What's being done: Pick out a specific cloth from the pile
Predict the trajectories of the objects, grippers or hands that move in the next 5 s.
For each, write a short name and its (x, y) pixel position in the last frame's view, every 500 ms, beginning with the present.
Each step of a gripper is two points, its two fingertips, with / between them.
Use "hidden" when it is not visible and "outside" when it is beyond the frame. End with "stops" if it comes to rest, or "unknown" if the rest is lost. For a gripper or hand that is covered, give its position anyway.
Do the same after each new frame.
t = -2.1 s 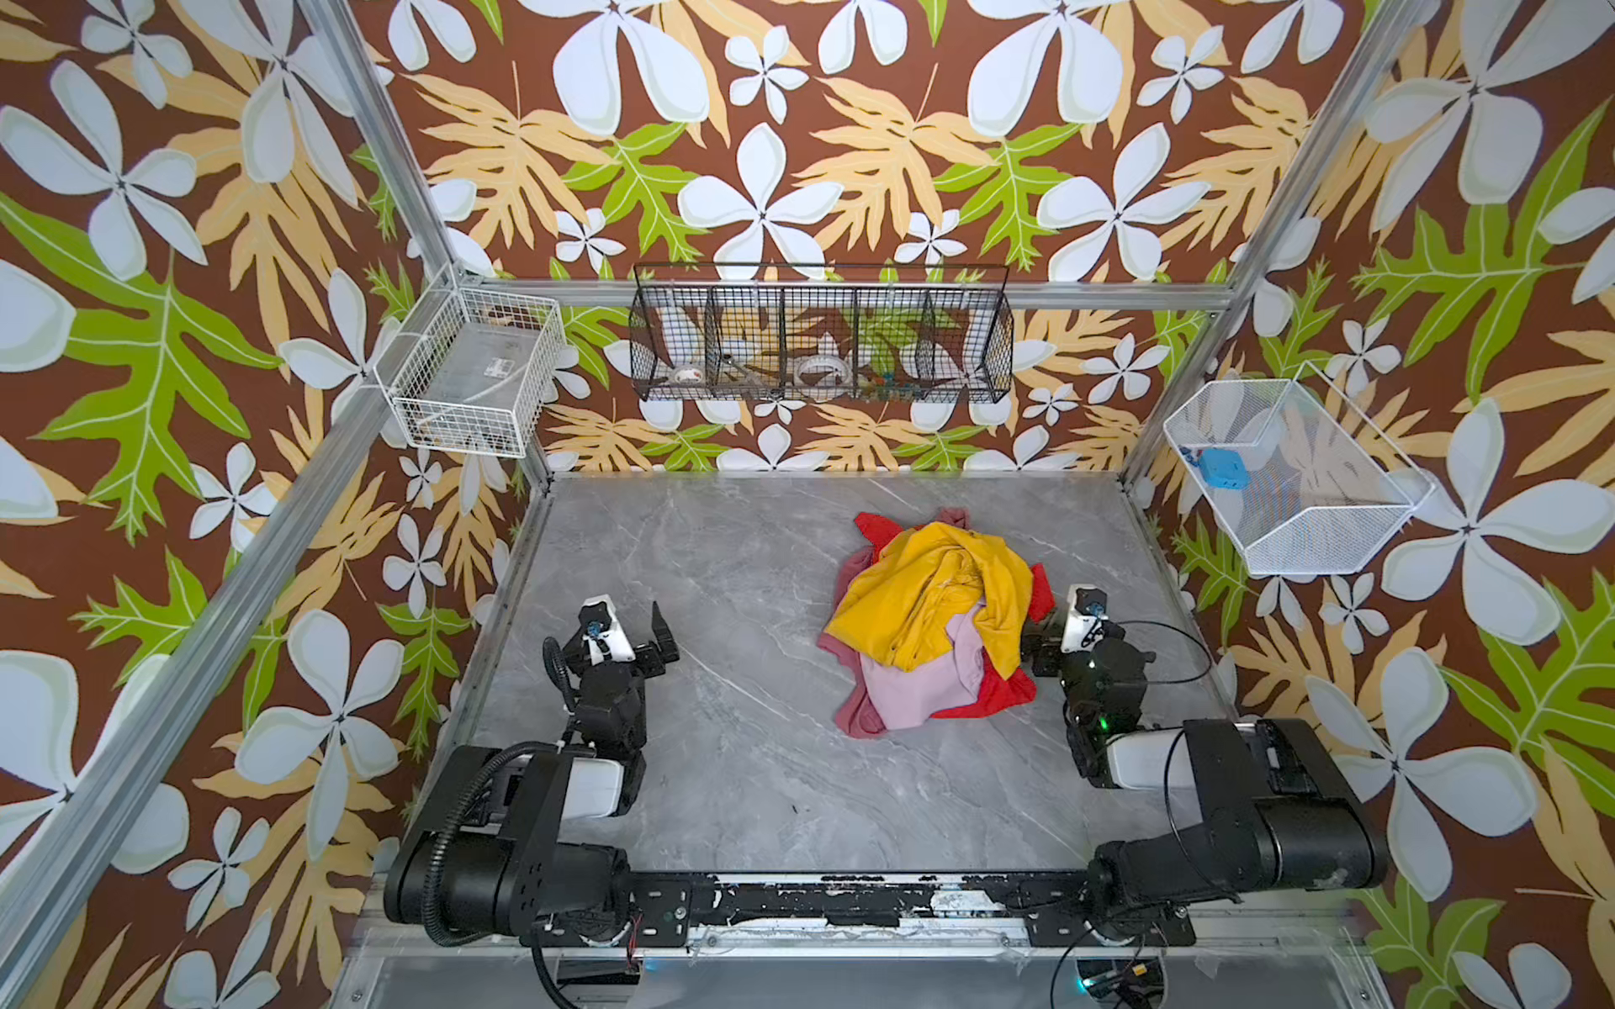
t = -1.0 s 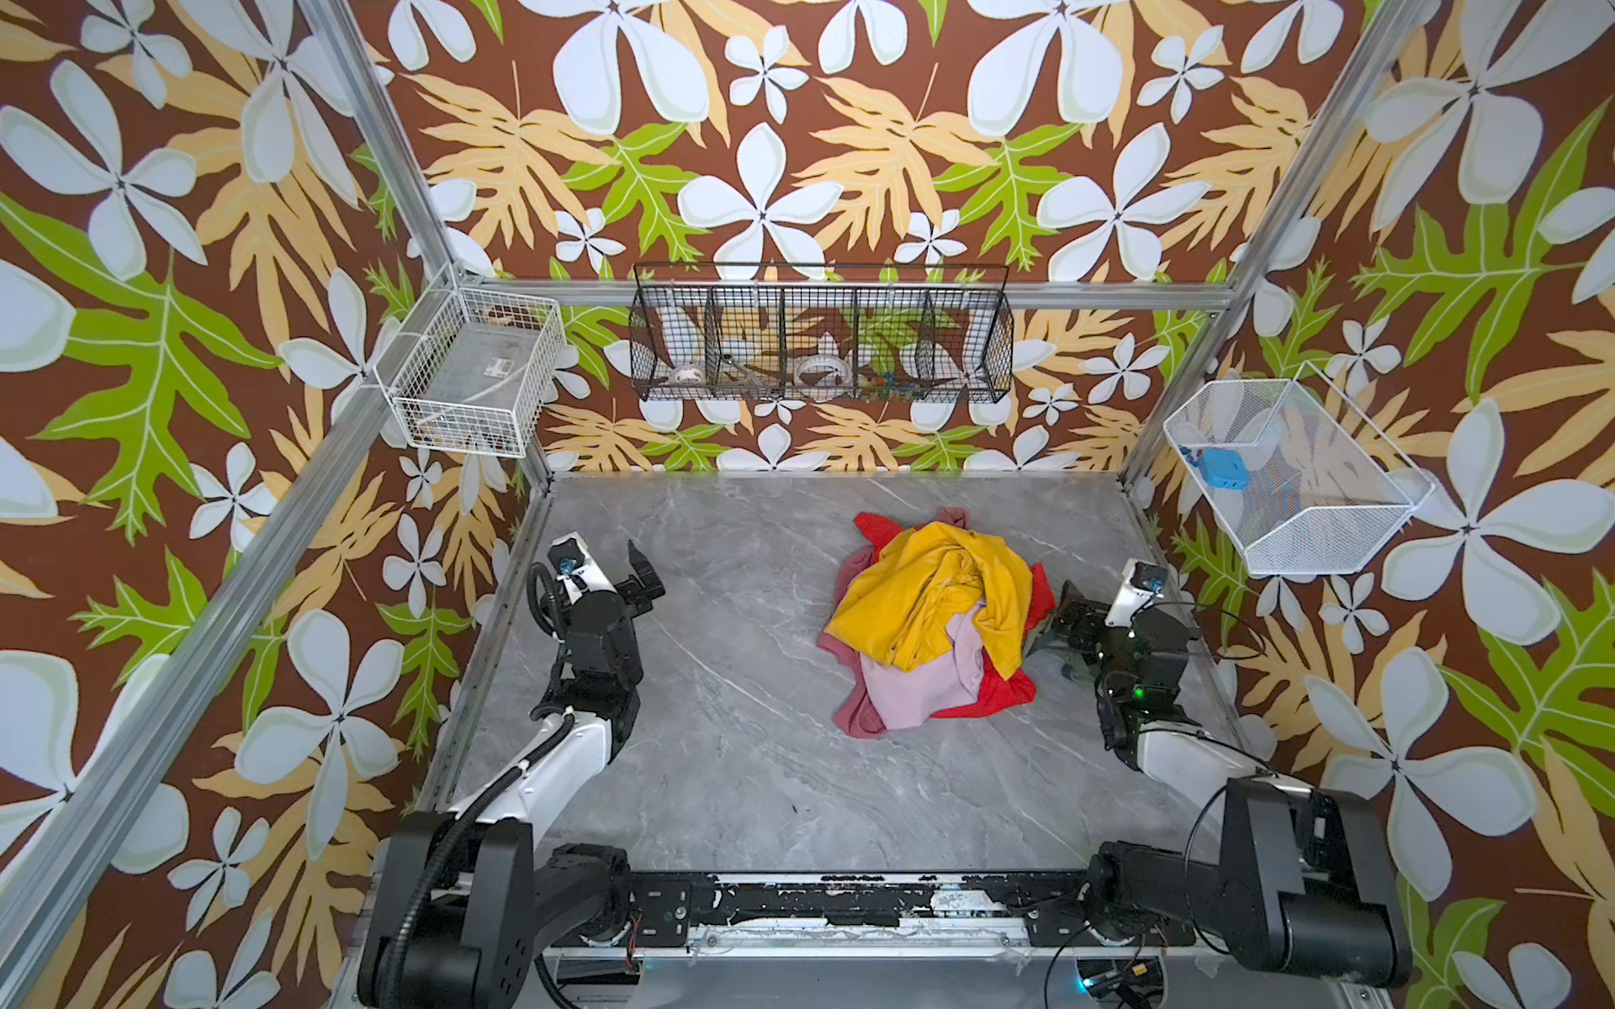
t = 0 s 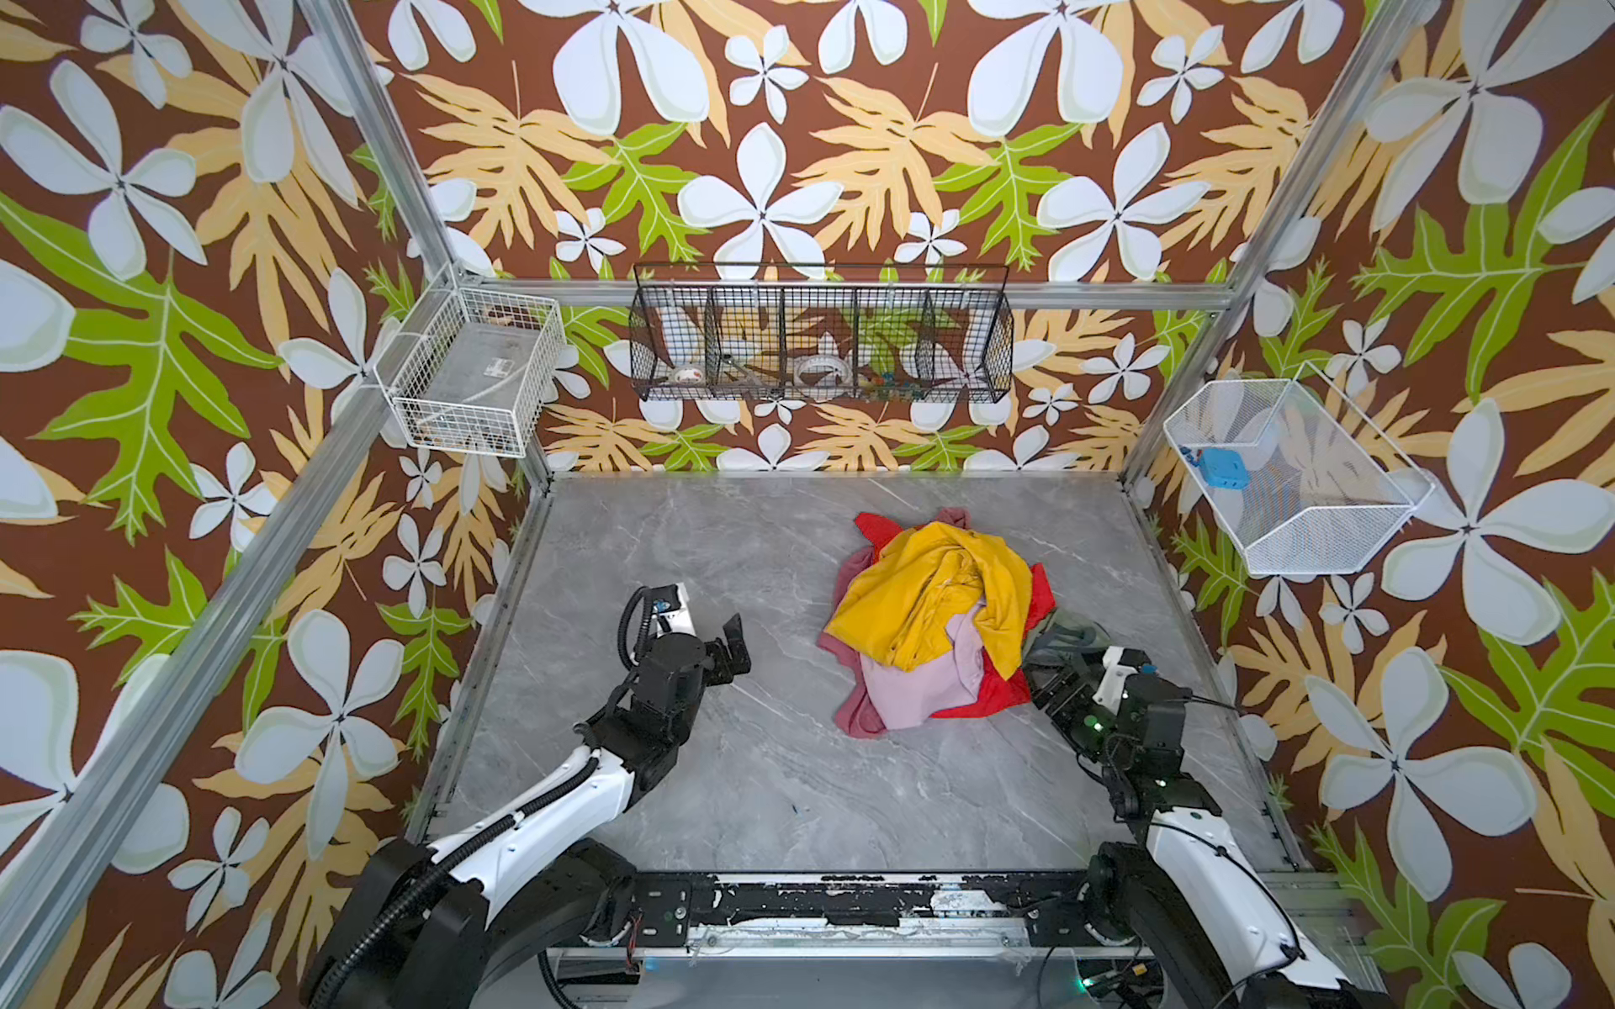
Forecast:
red cloth: (961, 626) (961, 626) (964, 623) (974, 613) (984, 611) (995, 605) (1006, 593) (1017, 559) (1032, 530) (1050, 506) (1058, 510)
yellow cloth: (934, 593) (934, 593) (936, 593) (941, 586) (941, 577) (932, 580) (921, 591) (926, 616) (939, 628) stops
light lilac cloth: (924, 663) (924, 663) (924, 663) (929, 655) (946, 639) (942, 611) (929, 588) (918, 607) (912, 622) (910, 630) (907, 637)
dusty rose cloth: (881, 636) (881, 636) (881, 636) (889, 644) (907, 662) (939, 673) (970, 679) stops
left gripper: (661, 613)/(737, 613) (752, 613)/(815, 610) (820, 598)/(868, 600) (862, 584)/(894, 593) (884, 579)/(908, 593) (902, 576)/(918, 590) (919, 576)/(927, 588) stops
right gripper: (1025, 668)/(1073, 661) (997, 691)/(1040, 681) (1002, 684)/(1022, 676) (1014, 649)/(1024, 641) (1027, 600)/(1035, 595) (1026, 561)/(1035, 556) (1027, 524)/(1037, 519) (1051, 482)/(1061, 477) (1077, 444)/(1088, 439) (1104, 407)/(1115, 402) (1111, 397)/(1123, 392)

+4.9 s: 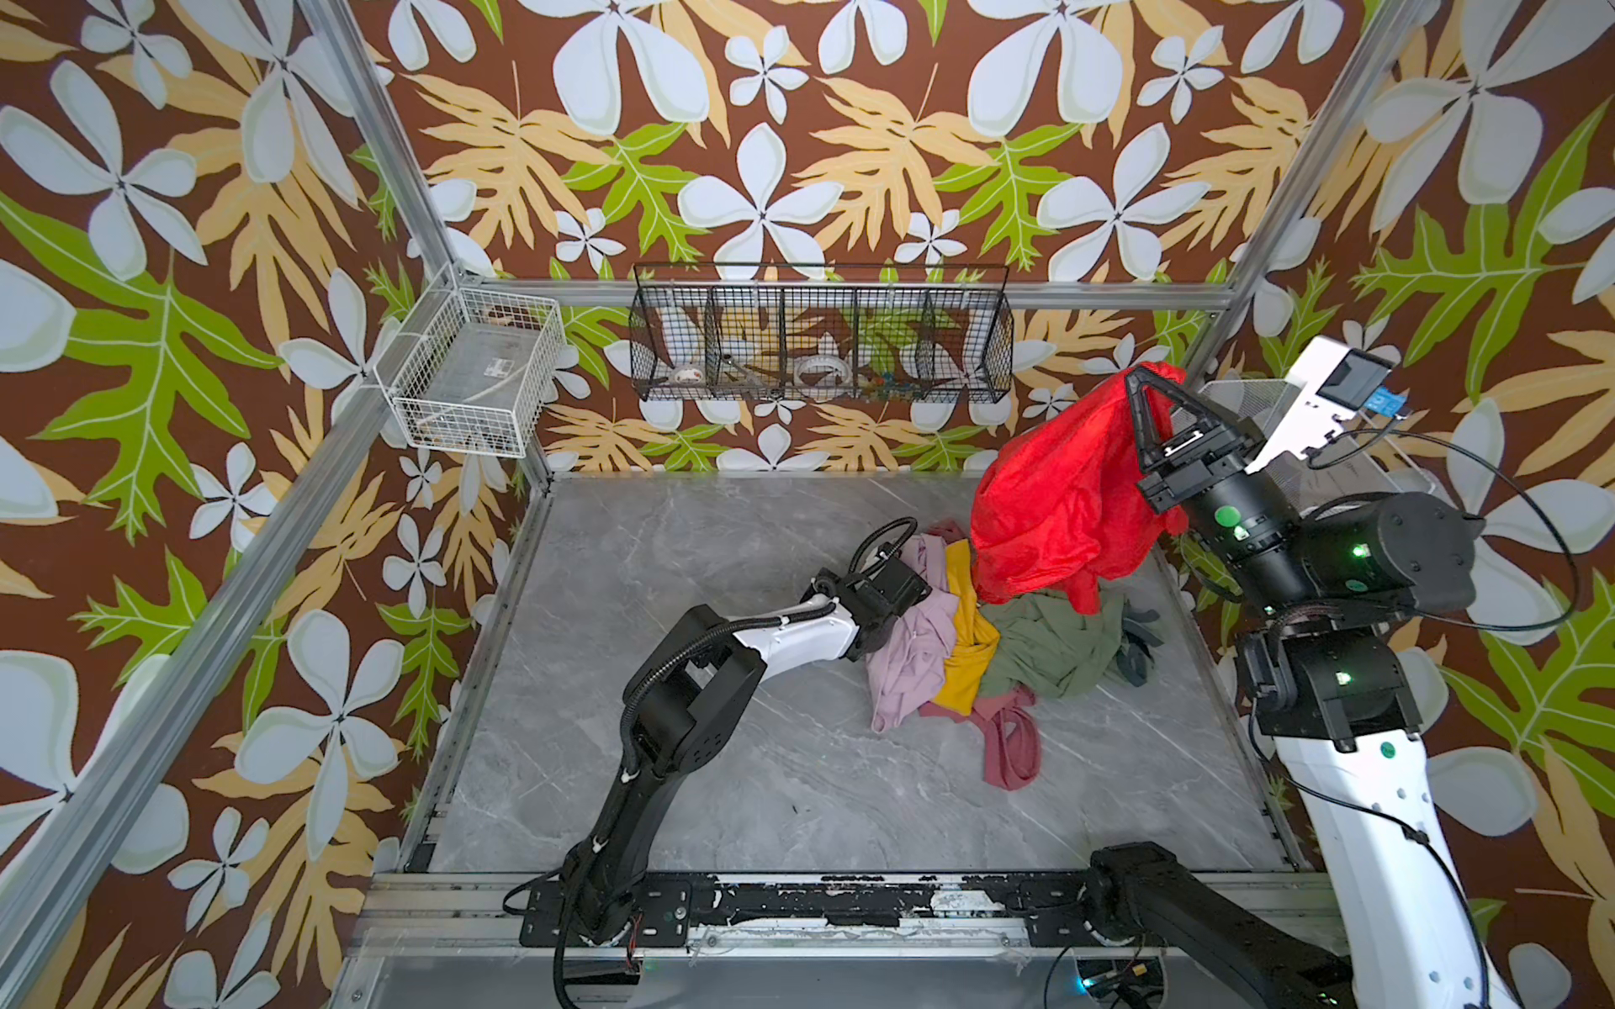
red cloth: (1067, 492) (1020, 584) (1011, 601) (1010, 606) (1013, 608) (1020, 611) (1027, 613) (1040, 581) (1052, 550) (1053, 513) (1034, 478)
light lilac cloth: (908, 636) (899, 642) (887, 646) (872, 649) stops
left gripper: (926, 578)/(934, 588) (915, 579)/(923, 589) (901, 575)/(911, 588) (902, 567)/(922, 595) (943, 575)/(970, 624) (979, 577)/(997, 613) (1014, 578)/(1025, 603) (1032, 545)/(1041, 563) (1050, 512)/(1057, 522) (1047, 464)/(1055, 474) (1036, 417)/(1046, 425)
right gripper: (1128, 376)/(1141, 371) (1047, 482)/(1057, 477) (1037, 508)/(1047, 503) (1035, 512)/(1045, 507) (1039, 514)/(1049, 509) (1045, 524)/(1060, 517) (1052, 535)/(1070, 525) (1061, 570)/(1091, 555) (1070, 605)/(1113, 585) (1055, 612)/(1102, 605) (1037, 620)/(1086, 618)

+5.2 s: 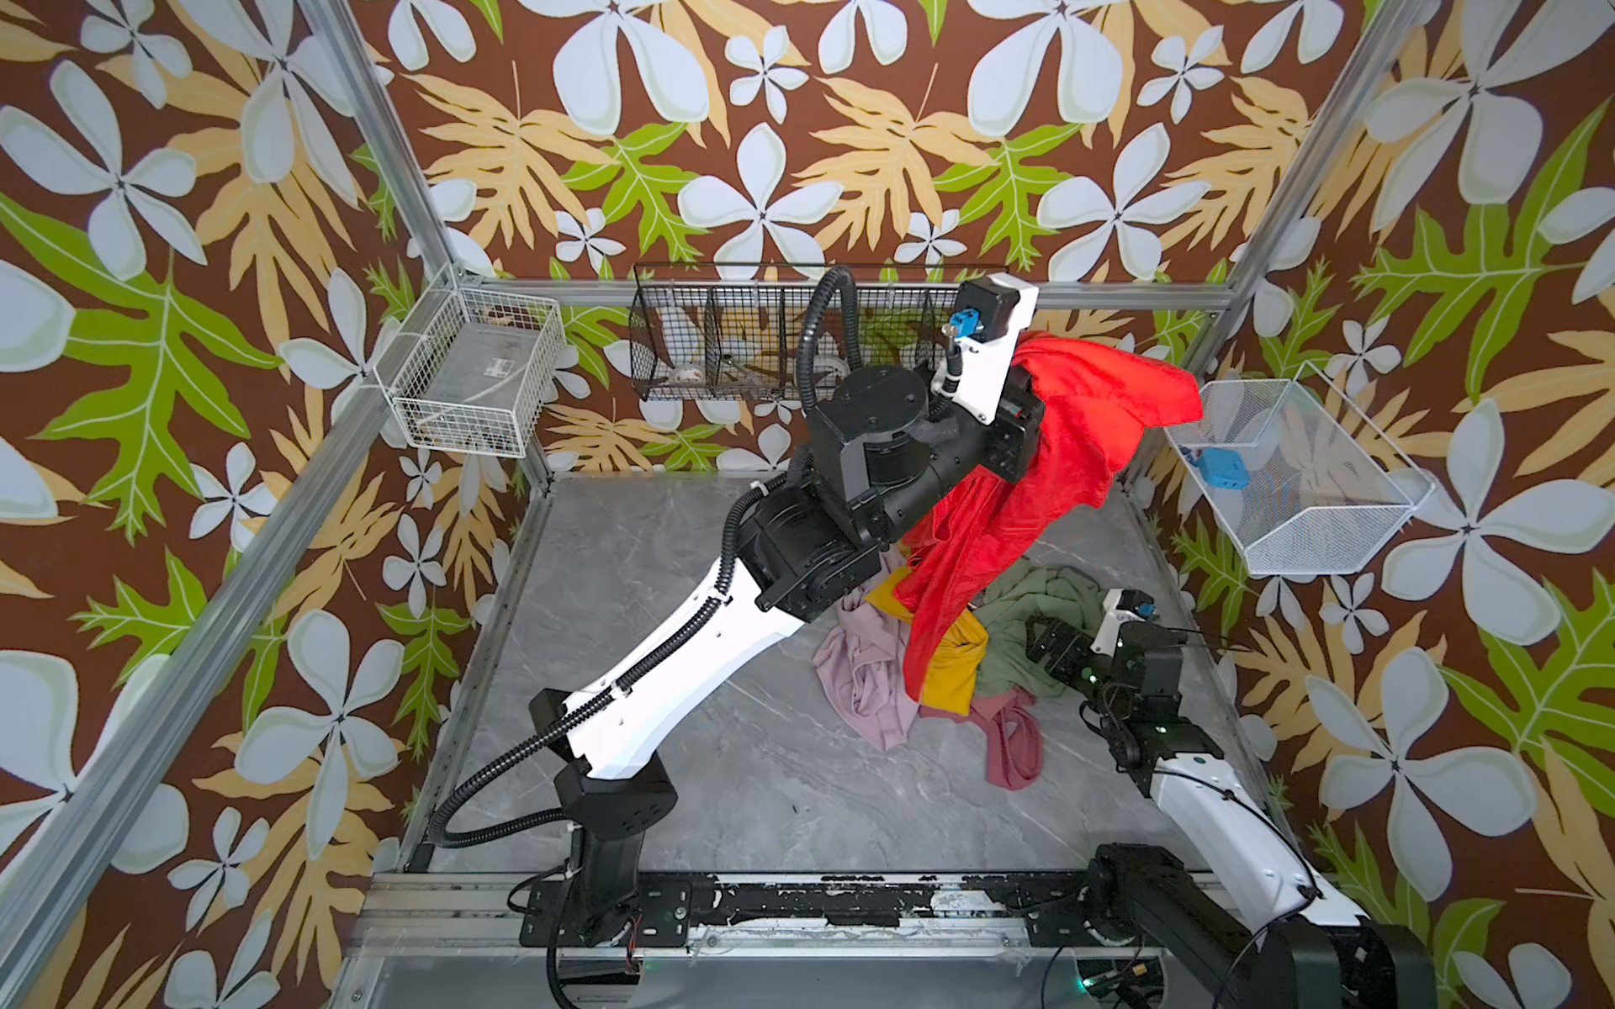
red cloth: (1027, 464) (939, 477) (790, 494) (685, 518) (672, 541) (696, 567) (685, 589) (671, 609) (671, 623) stops
left gripper: (1032, 399)/(1042, 406) (935, 398)/(945, 405) (780, 410)/(790, 414) (667, 436)/(677, 438) (664, 469)/(674, 472) (685, 507)/(695, 511) (670, 543)/(680, 549) (654, 581)/(667, 587) (643, 630)/(675, 626) (628, 645)/(685, 620) (632, 626)/(690, 597)
right gripper: (1030, 623)/(1080, 623) (1029, 614)/(1081, 615) (1026, 606)/(1083, 608) (1025, 602)/(1083, 604) (1025, 600)/(1083, 603) (1020, 601)/(1079, 603) stops

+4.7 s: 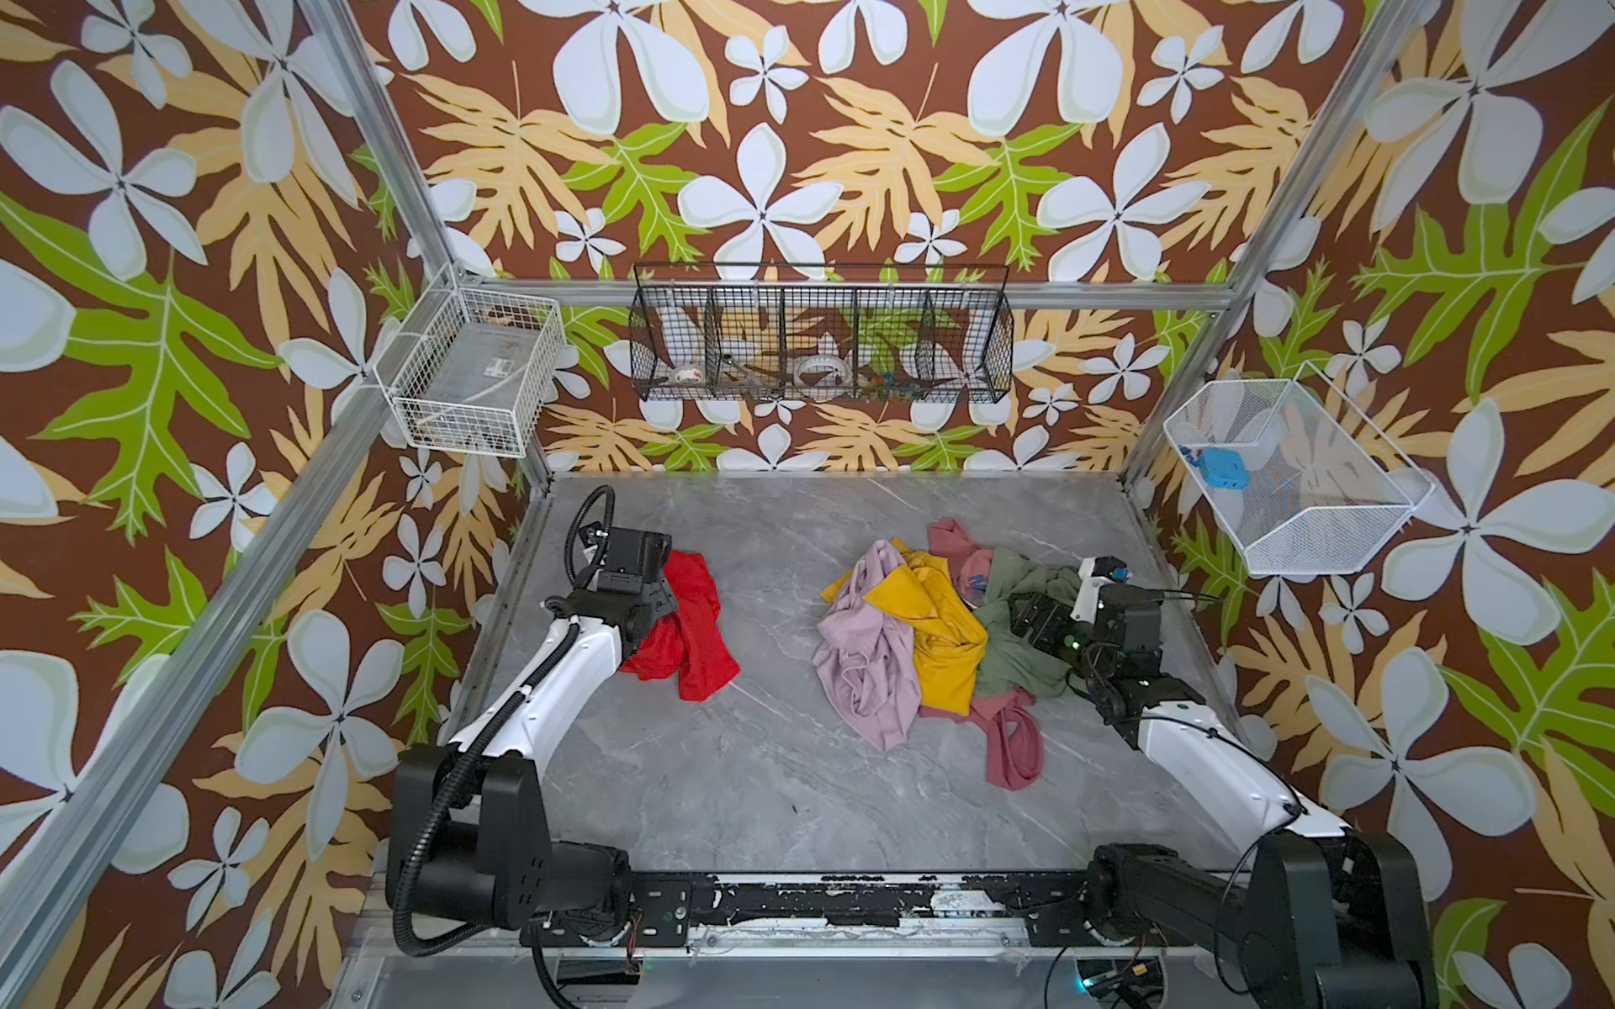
red cloth: (671, 623) (671, 623) (676, 629) (688, 619) (708, 605) (709, 601) (700, 600) stops
left gripper: (621, 636)/(676, 608) (641, 618)/(702, 588) (660, 629)/(706, 615) (686, 612)/(719, 602) (708, 598)/(738, 590) (707, 595)/(742, 585) (681, 591)/(747, 578) (639, 595)/(716, 587) (591, 624)/(679, 611) (562, 661)/(646, 628) (549, 658)/(644, 621)
right gripper: (1012, 598)/(1075, 595) (1012, 595)/(1075, 593) (1016, 597)/(1079, 595) (1017, 600)/(1080, 597) (1011, 596)/(1076, 594) (1005, 598)/(1073, 593) (1002, 593)/(1077, 586) (1014, 609)/(1101, 606) (1024, 620)/(1122, 627) stops

